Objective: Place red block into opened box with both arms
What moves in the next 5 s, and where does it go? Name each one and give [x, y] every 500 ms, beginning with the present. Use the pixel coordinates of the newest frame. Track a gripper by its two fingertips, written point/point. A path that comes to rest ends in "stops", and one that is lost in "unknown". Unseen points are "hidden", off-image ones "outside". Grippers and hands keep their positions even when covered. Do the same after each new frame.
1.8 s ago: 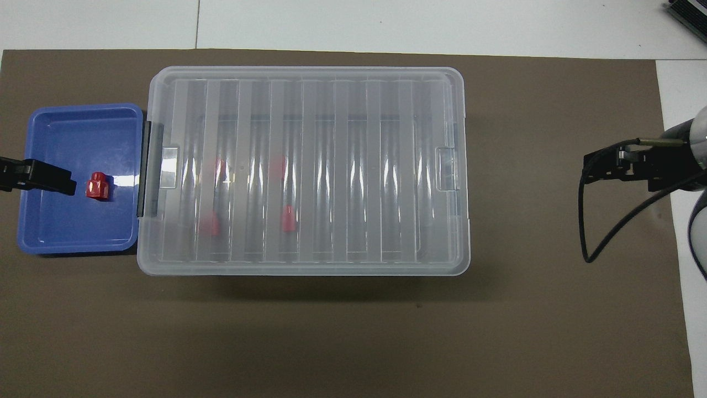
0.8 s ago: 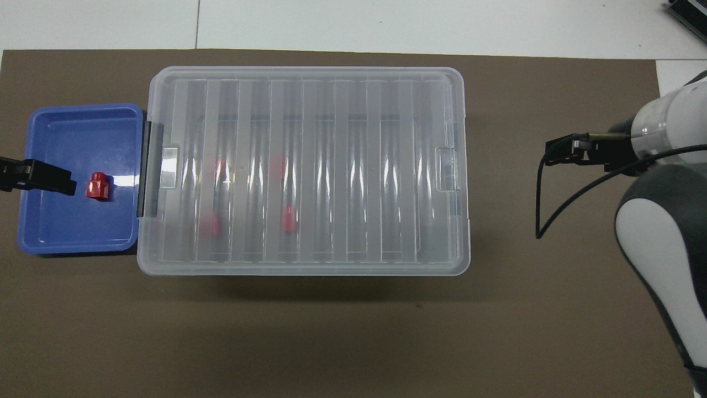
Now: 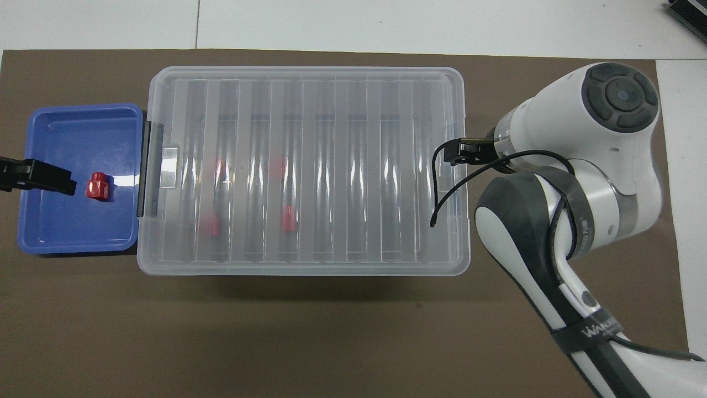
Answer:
clear ribbed plastic lid: [307, 170] [307, 170] [316, 170] [331, 169] [360, 169] [393, 169] [417, 170] [427, 170] stops
robot's right gripper: [502, 165]/[454, 161] [495, 178]/[449, 176] [506, 184]/[460, 181] [532, 176]/[485, 177] [557, 173]/[511, 176] [587, 169]/[543, 178] [610, 168]/[566, 180] [616, 168]/[573, 181] [620, 168]/[577, 181] [623, 169]/[575, 177] [610, 167]/[557, 164]

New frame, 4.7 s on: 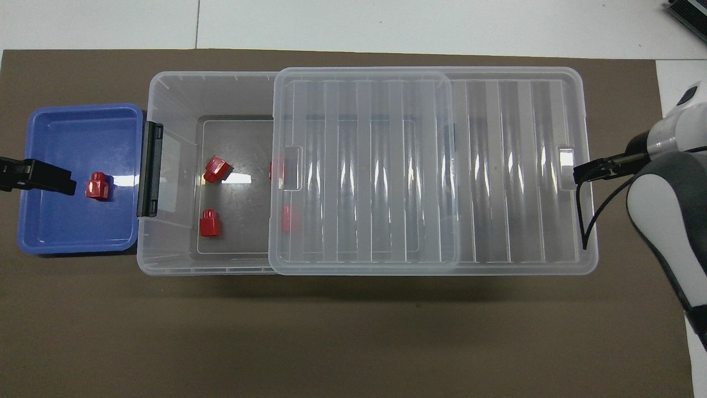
red block: [97, 187] [97, 187] [97, 187] [97, 187] [97, 187] [97, 187] [97, 187] [98, 186] [82, 181] [80, 162] [164, 148]
robot's left gripper: [67, 186]/[8, 184] [67, 186]/[8, 184] [67, 187]/[8, 184] [31, 162]/outside [96, 166]/[52, 168] [104, 178]/[64, 176] [109, 180]/[70, 178] [109, 184]/[85, 182] [91, 178]/[76, 177] [78, 155]/[60, 160] [198, 133]/[181, 140]
robot's right gripper: [610, 171]/[560, 174] [629, 166]/[572, 160] [655, 164]/[596, 153] [671, 177]/[609, 166] stops

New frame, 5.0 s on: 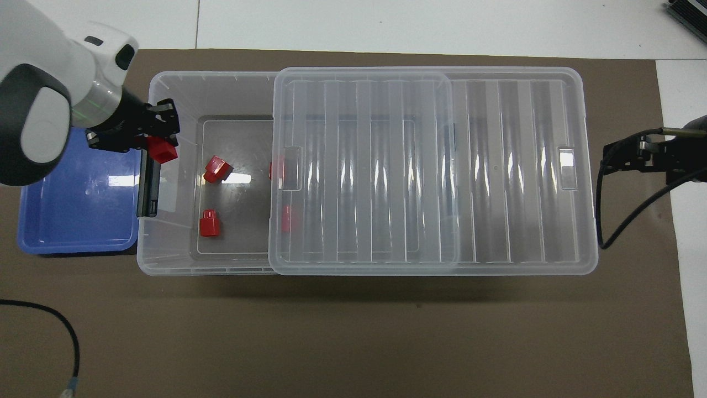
clear ribbed plastic lid: [432, 170] [432, 170] [432, 170] [432, 170] [432, 170] [432, 170] [432, 170] [427, 170] [407, 170] [375, 170] [334, 170]
red block: [161, 147] [227, 181] [246, 199] stops
robot's left gripper: [196, 133]/[179, 140] [233, 173]/[219, 179] [246, 193]/[233, 199] [246, 195]/[233, 200] [247, 195]/[234, 199] [256, 191]/[224, 202] [240, 175]/[204, 188] [117, 158]/[61, 163] [76, 162]/[15, 165] [90, 171]/[33, 175] [84, 168]/[24, 173]
robot's right gripper: [668, 175]/[606, 167] [668, 179]/[605, 170] [670, 183]/[607, 175] [662, 173]/[610, 165] [639, 149]/[637, 148] [641, 131]/[640, 131] [616, 136]/[616, 136] [594, 150]/[594, 150] [565, 152]/[565, 152] [524, 155]/[524, 155] [496, 161]/[496, 161]

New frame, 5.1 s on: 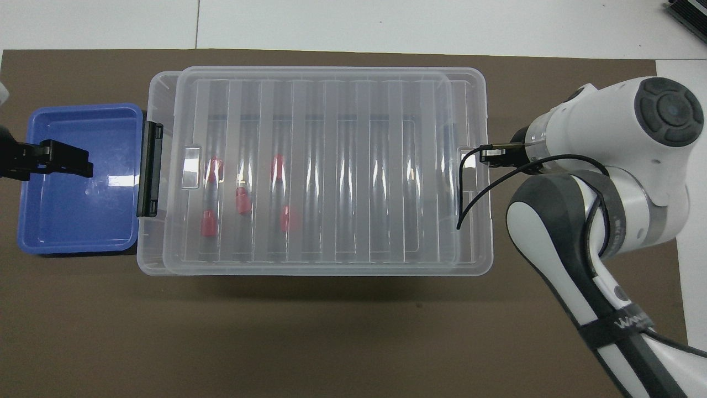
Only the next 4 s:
clear ribbed plastic lid: [329, 170] [310, 170] stops
robot's right gripper: [494, 161]/[493, 161] [475, 167]/[475, 167] [473, 167]/[472, 167] [487, 164]/[487, 164] [553, 165]/[552, 165] [630, 171]/[589, 164] [669, 165]/[607, 155] [680, 178]/[615, 168] [677, 184]/[613, 175]

